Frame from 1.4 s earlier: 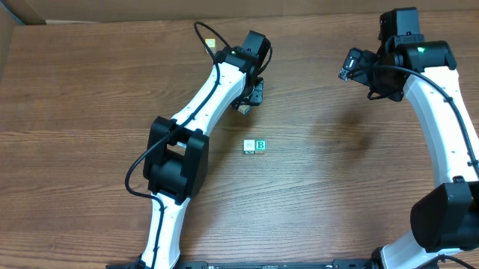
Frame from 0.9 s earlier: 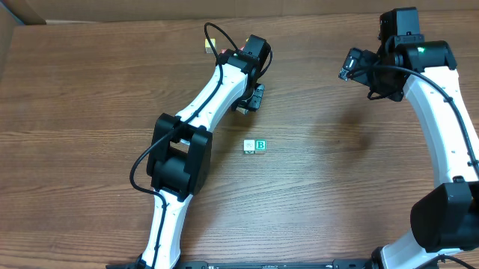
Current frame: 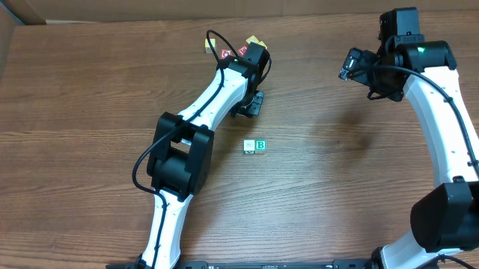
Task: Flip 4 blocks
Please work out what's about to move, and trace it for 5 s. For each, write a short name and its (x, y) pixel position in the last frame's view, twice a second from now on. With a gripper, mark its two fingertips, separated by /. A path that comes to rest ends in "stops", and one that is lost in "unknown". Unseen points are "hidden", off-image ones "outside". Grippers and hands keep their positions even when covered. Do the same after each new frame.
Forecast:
robot's left gripper: (239, 109)/(248, 111) (240, 107)/(251, 110) (240, 105)/(251, 108) (240, 105)/(251, 108) (240, 107)/(251, 110) (238, 107)/(248, 109) (239, 110)/(243, 111) (220, 95)/(228, 96) (210, 125)/(218, 125) (220, 148)/(227, 147) (221, 148)/(229, 147)

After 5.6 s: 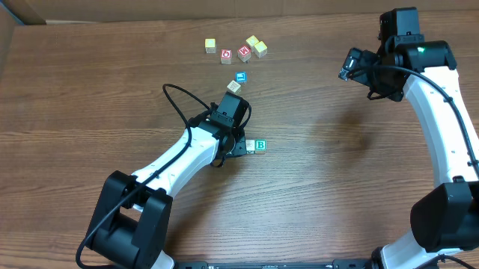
white block with hammer picture: hidden hidden (230, 146) (230, 146) (233, 146) (235, 146) (236, 146) stops
robot's left gripper: (225, 148)/(235, 147) (218, 147)/(233, 145) (213, 127)/(213, 127) (218, 140)/(218, 140) (223, 146)/(223, 146) (225, 143)/(226, 143) (224, 142)/(226, 141) (226, 142)/(228, 142) (228, 143)/(230, 143) (227, 147)/(228, 147) (218, 114)/(224, 113)

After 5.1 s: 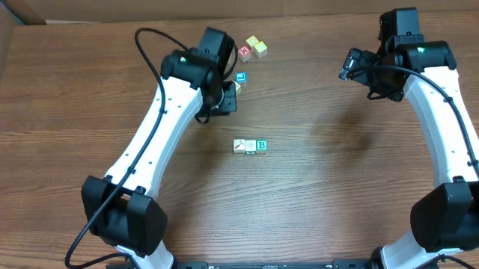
robot's left gripper: (215, 109)/(224, 108) (211, 99)/(220, 99) (221, 78)/(237, 79) (228, 83)/(245, 90) (227, 82)/(241, 88) (229, 82)/(242, 88) (229, 84)/(242, 89) stops

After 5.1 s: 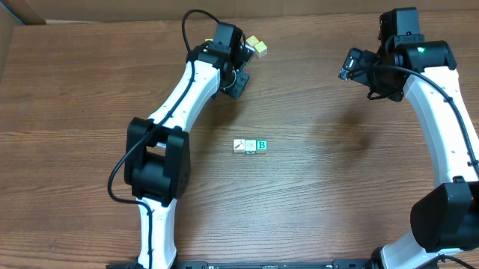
robot's left gripper: (229, 82)/(238, 86) (228, 84)/(244, 91) (233, 90)/(241, 94) (233, 90)/(241, 93) (223, 80)/(233, 82) (214, 83)/(247, 90) (222, 76)/(244, 81) (224, 77)/(246, 83) (226, 88)/(244, 93) (228, 90)/(244, 95) (230, 93)/(242, 96)

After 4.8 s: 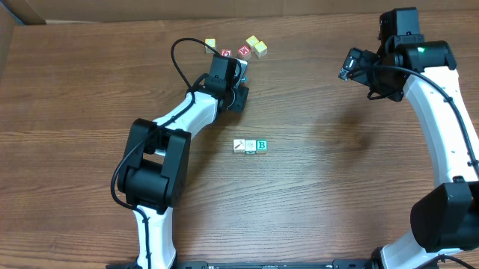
wooden block with yellow face: hidden hidden hidden (231, 111) (241, 111) hidden hidden hidden hidden hidden hidden
robot's left gripper: (229, 92)/(243, 96) (233, 93)/(239, 95) (230, 87)/(237, 89) (215, 106)/(224, 107) (210, 108)/(231, 109) (229, 108)/(247, 106) (228, 111)/(241, 109) (224, 110)/(235, 109) (223, 114)/(230, 113) (217, 124)/(223, 124) (213, 136)/(220, 135)

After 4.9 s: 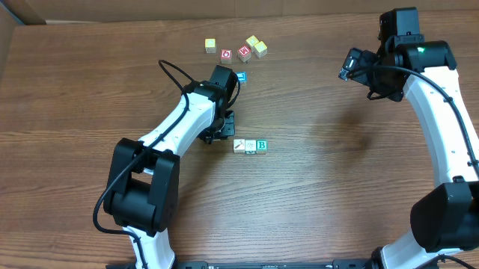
wooden block with yellow face: hidden (218, 136) (219, 137) (219, 137) (219, 137) (222, 146) (223, 146) (225, 146) stops
robot's left gripper: (213, 135)/(220, 135) (214, 137)/(222, 137) (213, 140)/(222, 139) (209, 122)/(218, 120) (210, 128)/(210, 127) (217, 136)/(217, 136) (206, 145)/(208, 145) (213, 145)/(215, 145) (217, 145)/(219, 145) (218, 145)/(218, 145) (208, 135)/(208, 135)

